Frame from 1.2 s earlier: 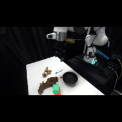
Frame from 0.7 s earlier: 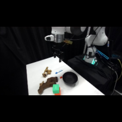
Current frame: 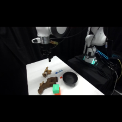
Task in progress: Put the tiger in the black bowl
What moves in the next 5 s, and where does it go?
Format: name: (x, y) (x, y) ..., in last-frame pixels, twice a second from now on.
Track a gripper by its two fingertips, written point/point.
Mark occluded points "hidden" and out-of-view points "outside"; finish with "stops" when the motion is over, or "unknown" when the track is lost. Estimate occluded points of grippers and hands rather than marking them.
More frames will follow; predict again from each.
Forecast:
plush tiger toy: (47, 72) (47, 72) (47, 72) (47, 72) (46, 72) (45, 72) (44, 70) (44, 68) (49, 69) (60, 70) (70, 71)
gripper: (45, 58)/(50, 61) (41, 59)/(46, 62) (41, 63)/(47, 66) (43, 68)/(48, 70) (43, 71)/(47, 73) (43, 73)/(46, 74) (44, 71)/(44, 71) (43, 69)/(44, 69) (49, 71)/(50, 71) (58, 71)/(59, 71) (69, 69)/(70, 70)

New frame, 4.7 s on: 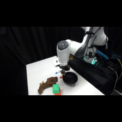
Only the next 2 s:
plush tiger toy: (65, 70) (74, 72) (74, 74) (72, 76) (70, 77)
gripper: (63, 70)/(64, 71) (73, 71)/(74, 71) (73, 75)/(74, 76) (68, 76)/(70, 77) (65, 75)/(71, 77)

